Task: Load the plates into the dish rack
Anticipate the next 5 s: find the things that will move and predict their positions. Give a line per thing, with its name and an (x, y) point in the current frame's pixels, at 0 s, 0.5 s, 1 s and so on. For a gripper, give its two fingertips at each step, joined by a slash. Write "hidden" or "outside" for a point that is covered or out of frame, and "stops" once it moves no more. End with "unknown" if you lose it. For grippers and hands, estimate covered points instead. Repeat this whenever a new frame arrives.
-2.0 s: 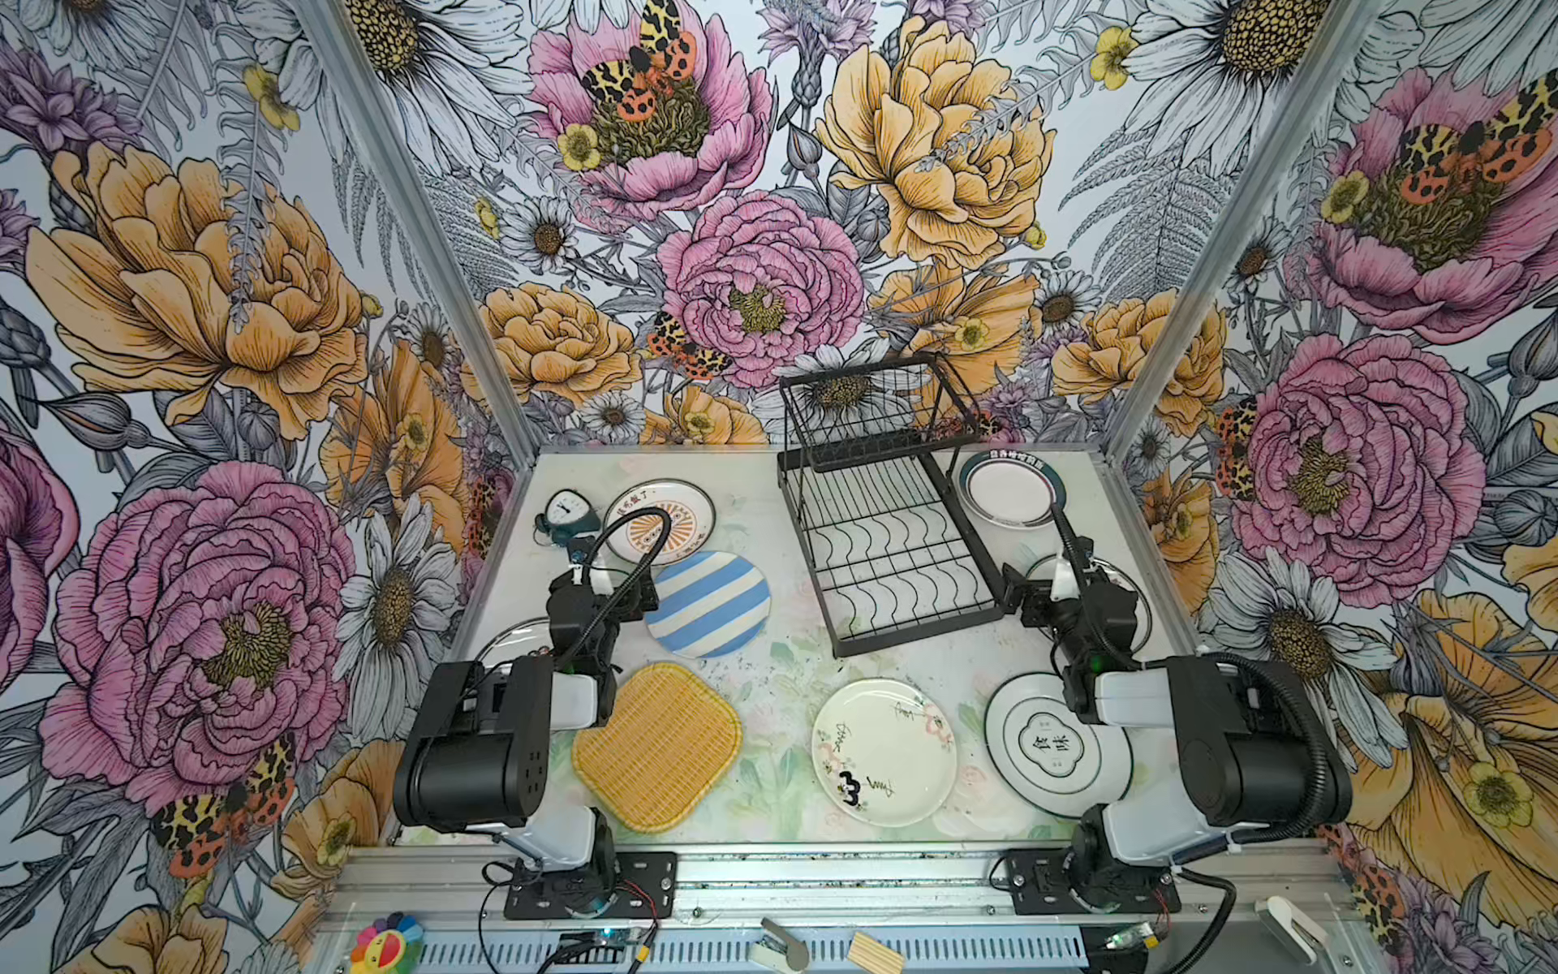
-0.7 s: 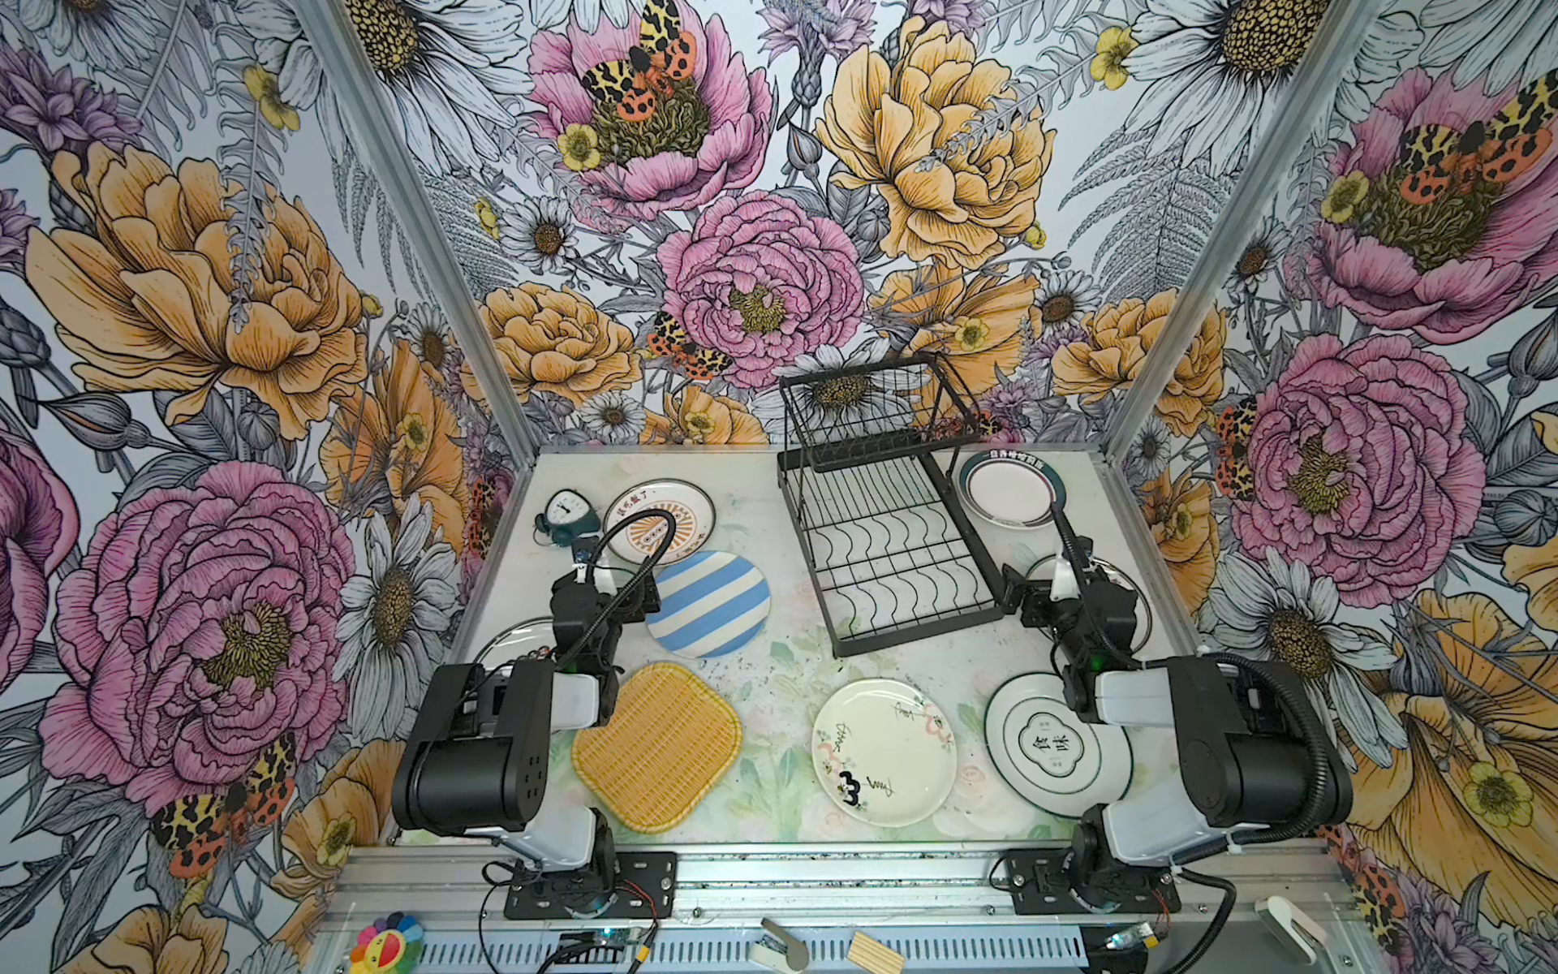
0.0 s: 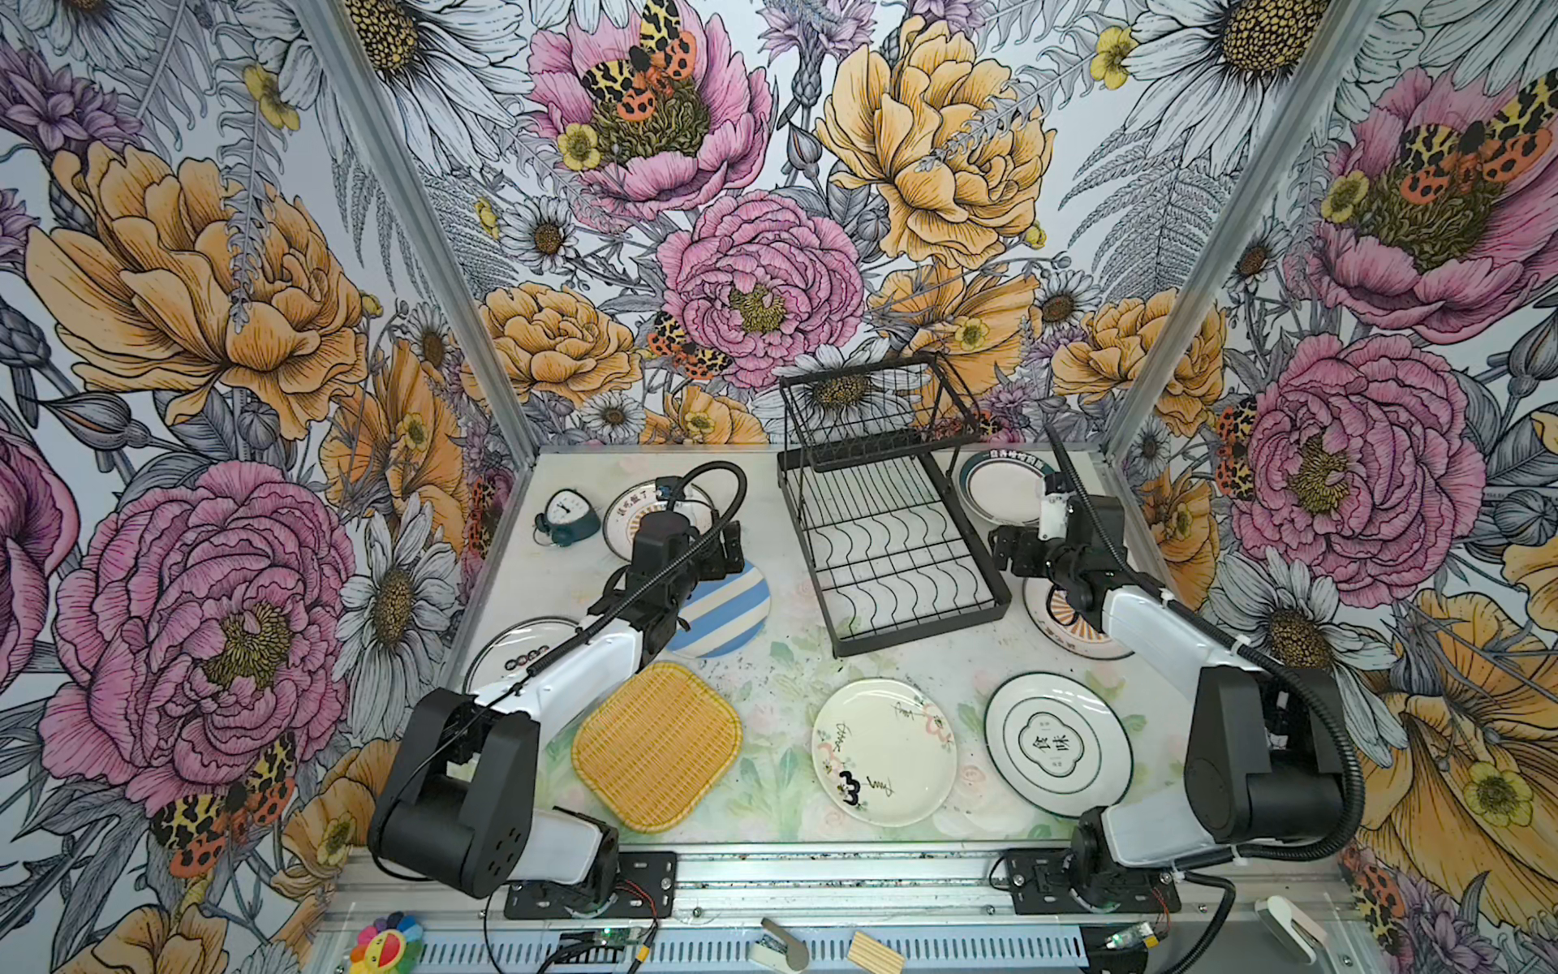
black wire dish rack: (886, 506) (883, 506) (876, 504) (874, 504) (869, 504) (862, 509) (854, 514) stops
left gripper: (740, 536)/(740, 560) (802, 540)/(802, 561) (827, 538)/(827, 558) (815, 543)/(815, 563) (810, 551)/(810, 570) (803, 558)/(803, 577) (798, 565)/(798, 584) (796, 572)/(796, 592) (800, 571)/(800, 590) stops
right gripper: (991, 536)/(993, 562) (969, 549)/(972, 571) (940, 562)/(945, 579) (945, 550)/(950, 568) (951, 553)/(954, 573) (944, 558)/(947, 577) (940, 565)/(942, 584) (942, 575)/(944, 594) (939, 580)/(942, 599) stops

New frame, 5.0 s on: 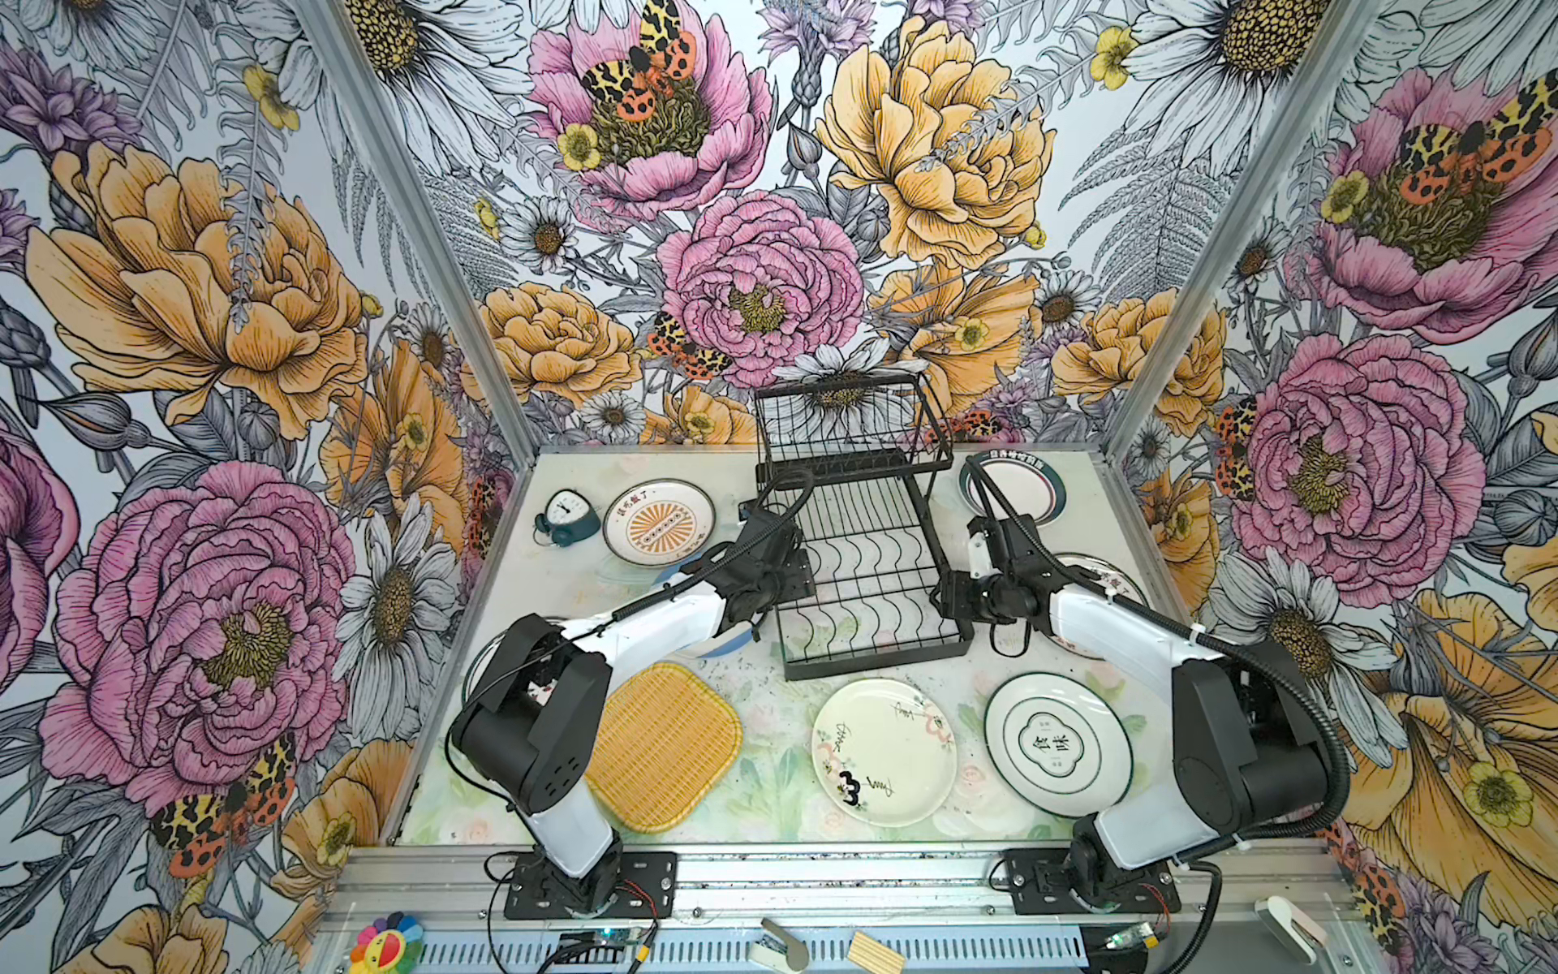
cream floral plate: (884, 750) (884, 750) (884, 750) (884, 750) (880, 750) (861, 748) (857, 748) (864, 750) (853, 702) (848, 677) (850, 665)
left gripper: (811, 567)/(811, 587) (807, 607)/(805, 625) (803, 646)/(799, 664) (799, 675)/(794, 691) (804, 675)/(800, 690) (802, 680)/(797, 695) (801, 682)/(796, 696) (803, 682)/(798, 694) (803, 680)/(798, 689) (803, 662)/(799, 671) (807, 644)/(804, 654)
right gripper: (932, 589)/(935, 606) (930, 646)/(933, 661) (928, 702)/(931, 715) (926, 732)/(928, 744) (917, 731)/(922, 741) (913, 736)/(918, 746) (913, 736)/(918, 748) (922, 738)/(925, 750) (913, 695)/(916, 704) (903, 668)/(906, 678) (895, 654)/(898, 664)

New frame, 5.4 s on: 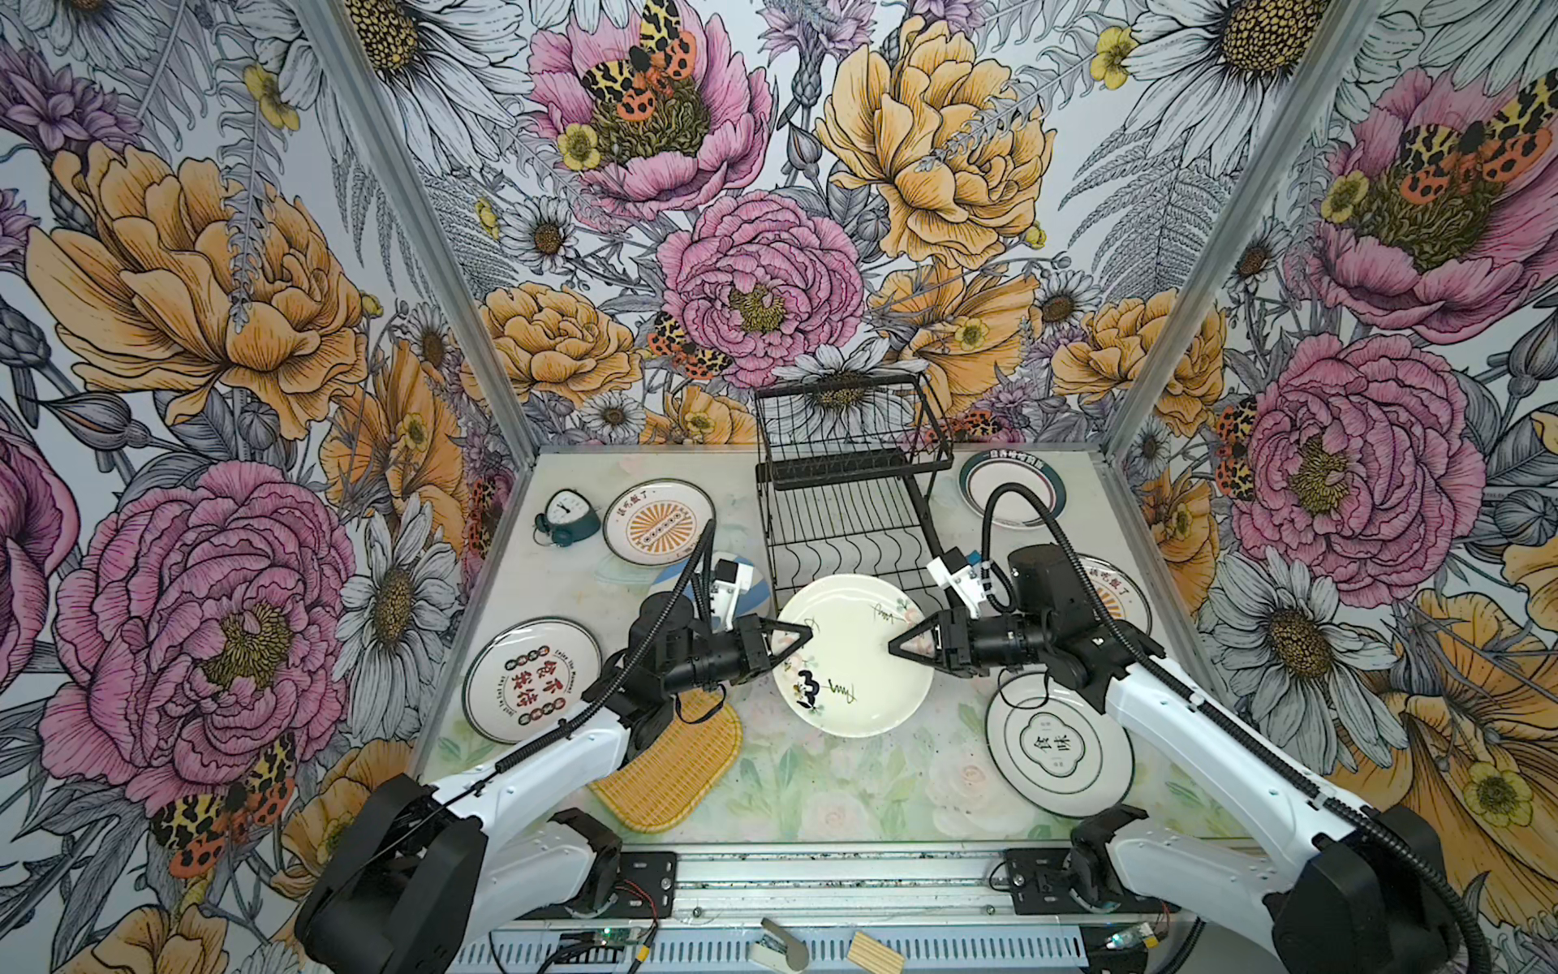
cream floral plate: (852, 655) (876, 623) (901, 591) (932, 516) (965, 431) (961, 387) (939, 381) (927, 381) stops
left gripper: (811, 631)/(808, 640) (806, 618)/(803, 628) (802, 606)/(797, 616) (796, 607)/(792, 618) (791, 612)/(786, 624) (789, 610)/(784, 622) (791, 605)/(786, 617) (788, 601)/(783, 613) (783, 597)/(778, 609) stops
right gripper: (889, 643)/(891, 653) (907, 614)/(911, 623) (926, 585)/(931, 593) (951, 515)/(957, 522) (978, 434)/(985, 441) (967, 396)/(974, 403) (938, 393)/(948, 398) (921, 396)/(931, 400) (914, 401)/(926, 404) (911, 398)/(929, 400) (922, 397)/(940, 401)

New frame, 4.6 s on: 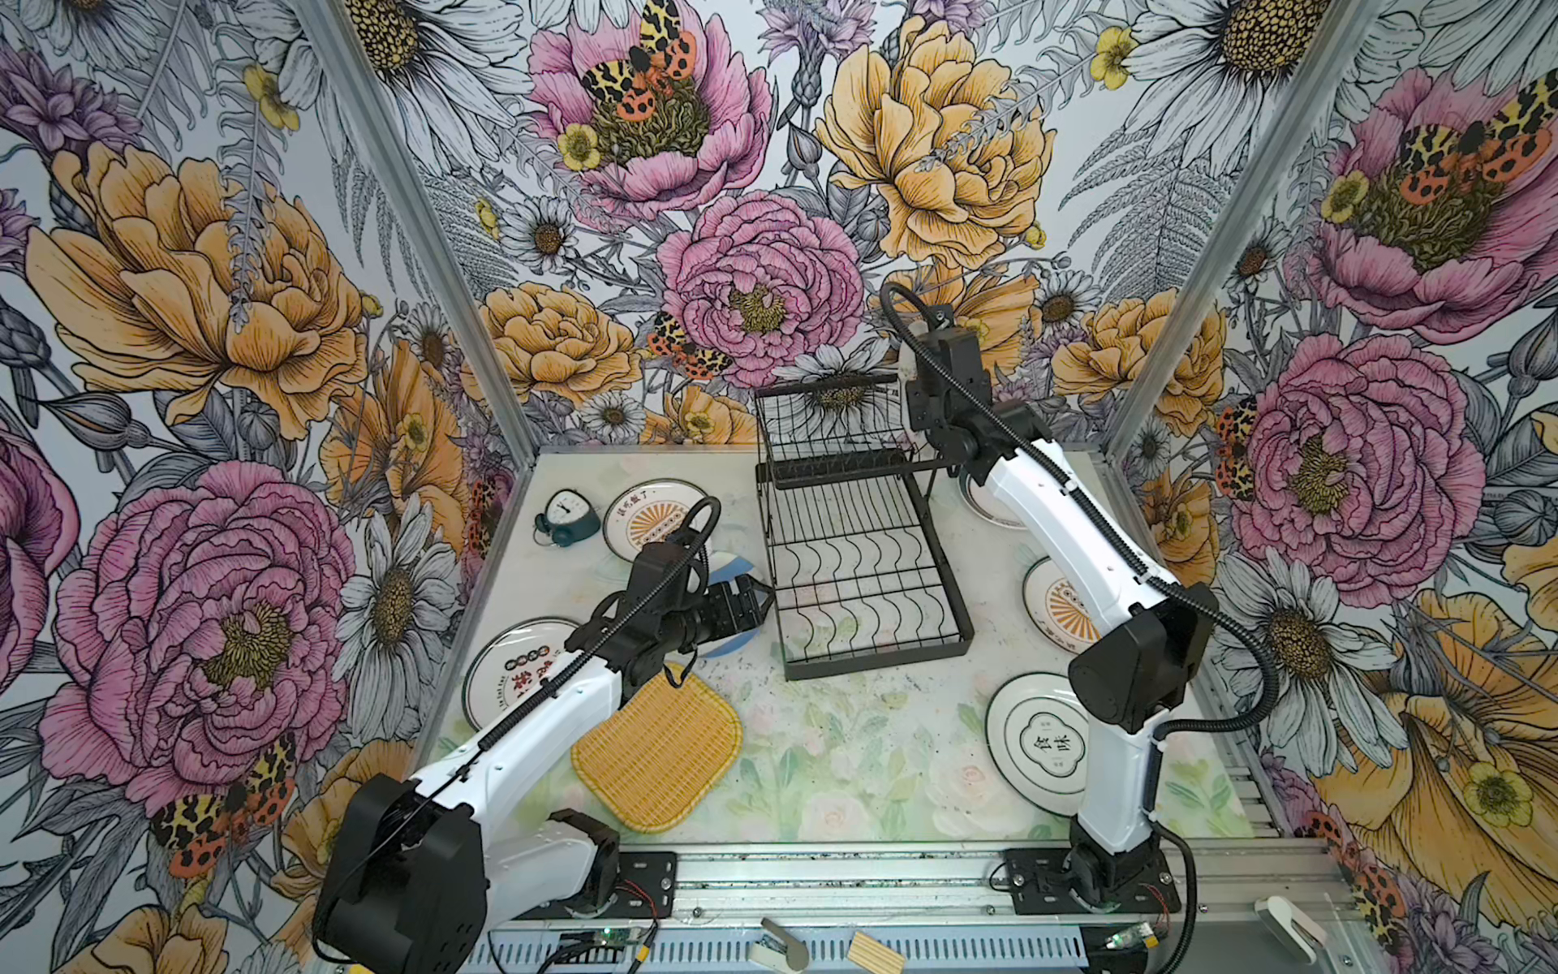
white plate with dark rim and central emblem: (1059, 743) (1059, 743) (1059, 743) (1059, 743) (1059, 743) (1056, 744) (1037, 746) (1001, 749) (958, 754) (947, 755) (926, 749)
left gripper: (774, 592)/(772, 604) (774, 592)/(772, 604) (788, 609)/(784, 621) (799, 624)/(794, 637) (806, 636)/(802, 648) (808, 636)/(803, 648) (806, 637)/(801, 649) (802, 640)/(797, 652) stops
right gripper: (910, 397)/(930, 399) (925, 397)/(942, 402) (963, 475)/(977, 485) (1017, 561)/(1030, 575) (1077, 639)/(1096, 666) (1096, 664)/(1130, 718) (1074, 676)/(1108, 728) (1033, 679)/(1071, 734) (988, 685)/(1031, 735) (977, 708)/(1022, 753) (954, 713)/(996, 748)

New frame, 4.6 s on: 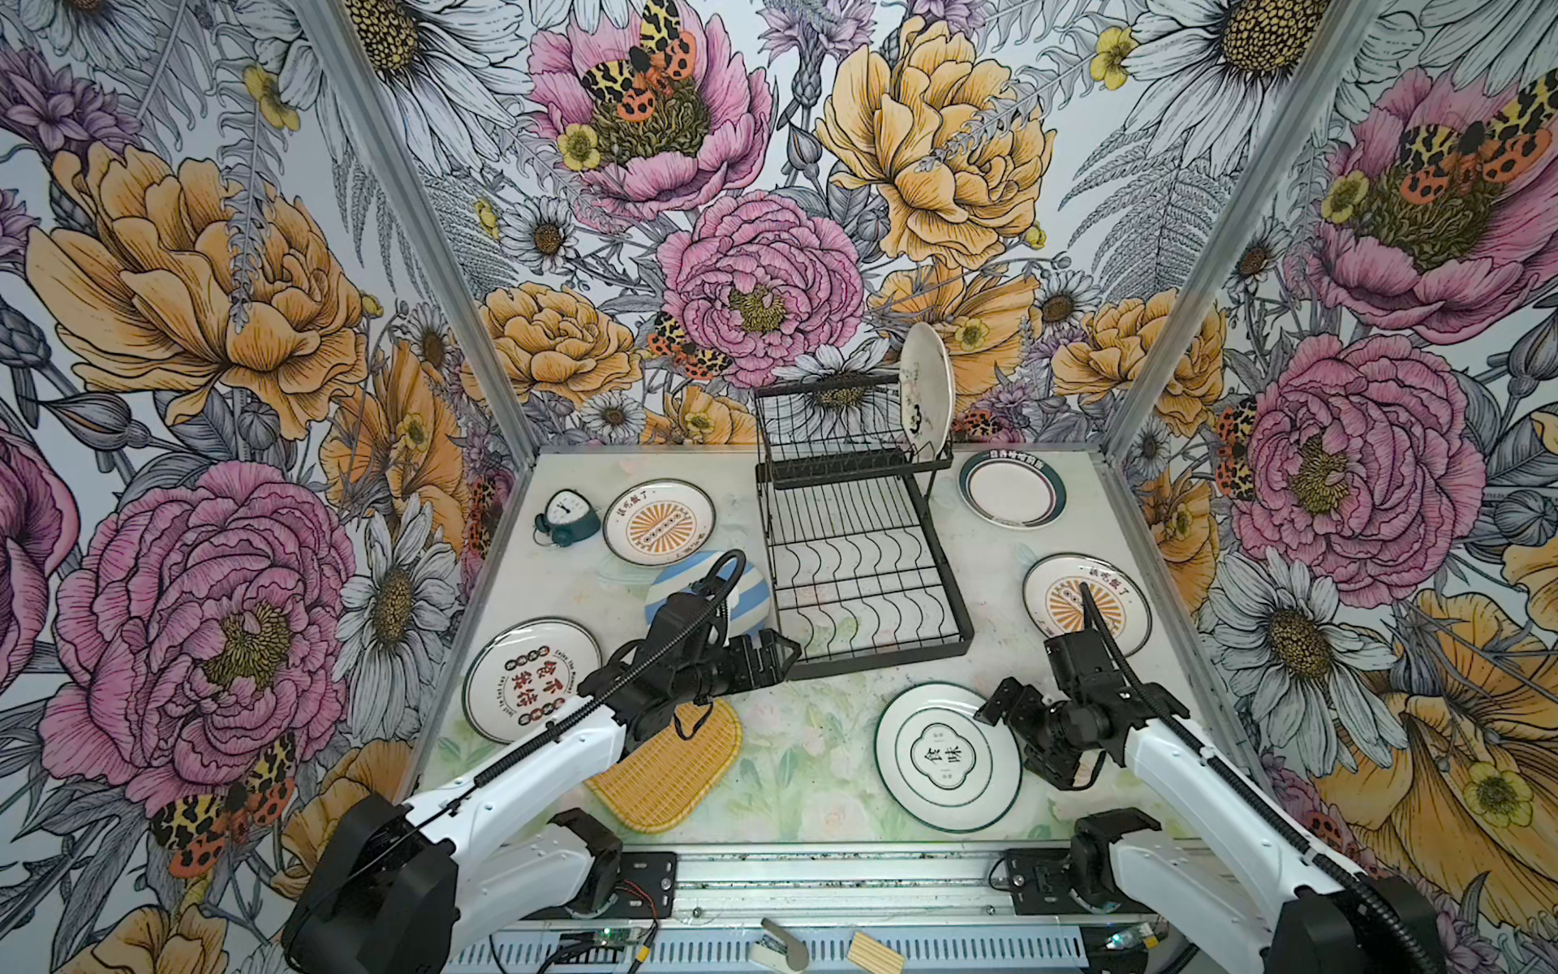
white plate with dark rim and central emblem: (947, 755) (921, 748) (900, 743) (895, 743) (878, 743) (859, 744) (855, 739) (851, 707) (842, 666) (849, 655) (867, 648)
left gripper: (801, 648)/(796, 660) (802, 650)/(797, 663) (803, 653)/(798, 665) (803, 653)/(798, 665) (803, 653)/(798, 665) (803, 653)/(798, 665) (805, 654)/(800, 666) (809, 655)/(804, 667) (809, 650)/(804, 661) (813, 639)/(808, 649) (830, 631)/(825, 640)
right gripper: (976, 713)/(1022, 757) (948, 713)/(990, 745) (925, 713)/(963, 735) (925, 712)/(957, 732) (920, 720)/(942, 735) (913, 733)/(927, 743) (911, 728)/(922, 738) (908, 698)/(914, 708) (901, 659)/(905, 669) (896, 647)/(899, 656) (884, 638)/(889, 645)

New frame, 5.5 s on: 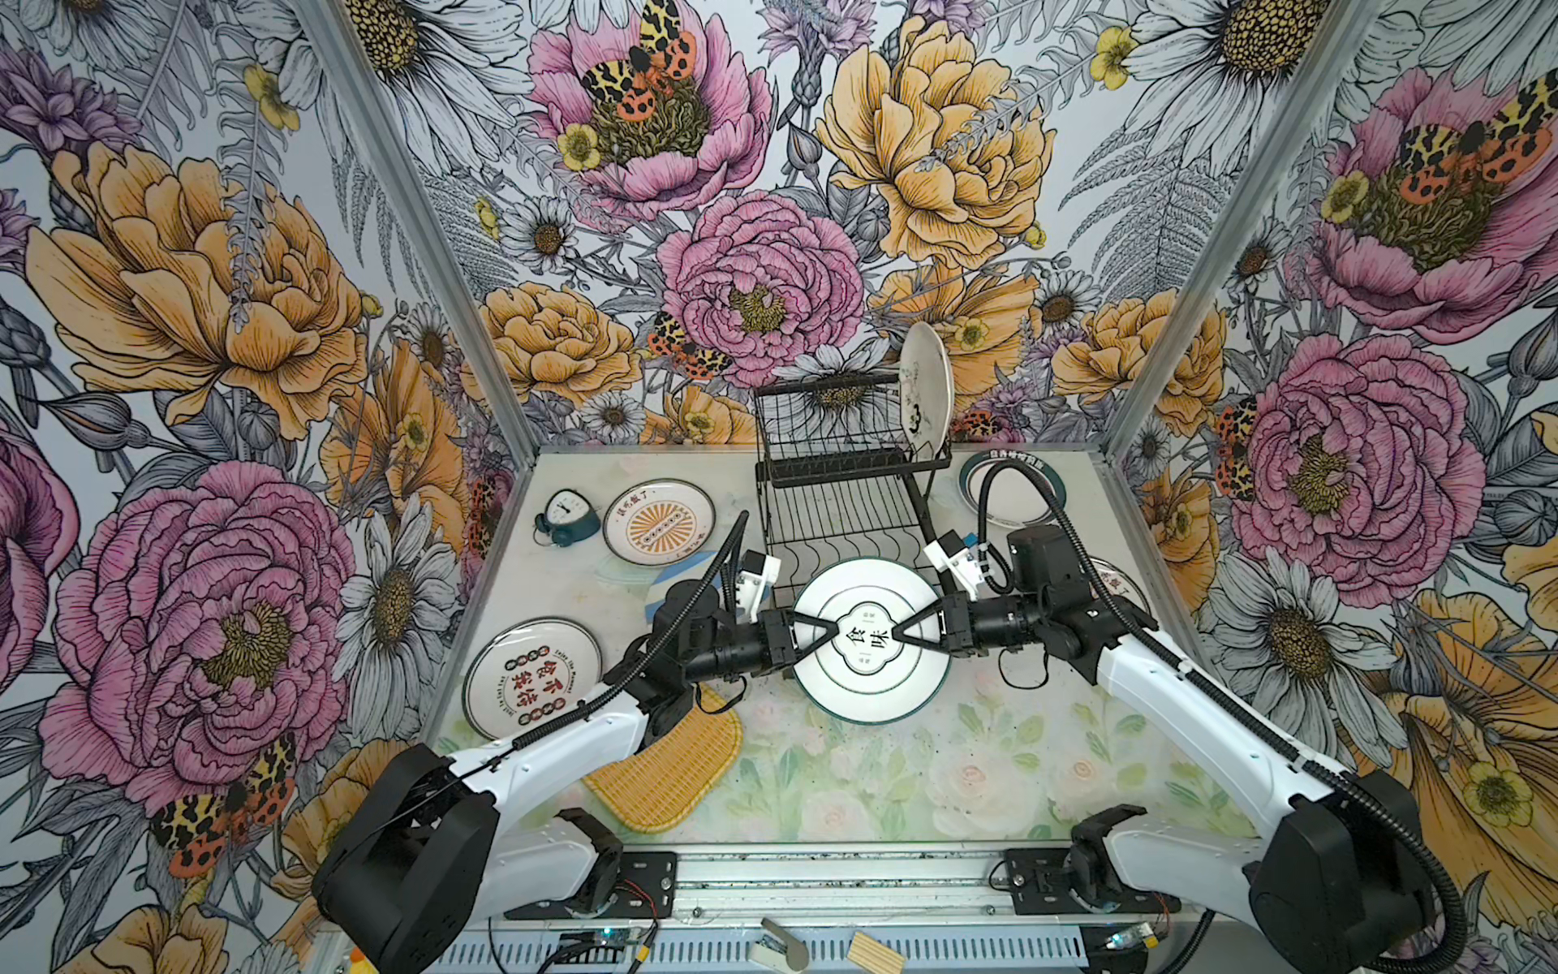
white plate with dark rim and central emblem: (869, 640) (897, 581) (943, 466) (923, 390) hidden hidden hidden hidden (911, 390) stops
left gripper: (837, 626)/(833, 636) (834, 621)/(829, 632) (813, 611)/(808, 623) (810, 610)/(805, 620) (809, 605)/(804, 617) (804, 602)/(799, 614) (801, 600)/(796, 612) (798, 599)/(794, 611) (799, 598)/(794, 610) (790, 599)/(785, 612) (760, 611)/(755, 628)
right gripper: (891, 631)/(896, 638) (919, 577)/(924, 587) (963, 469)/(971, 479) (923, 407)/(933, 414) (896, 399)/(908, 404) (895, 395)/(907, 400) (895, 402)/(907, 407) (892, 410)/(906, 415) (890, 414)/(910, 420) (899, 433)/(918, 441) (908, 480)/(925, 489)

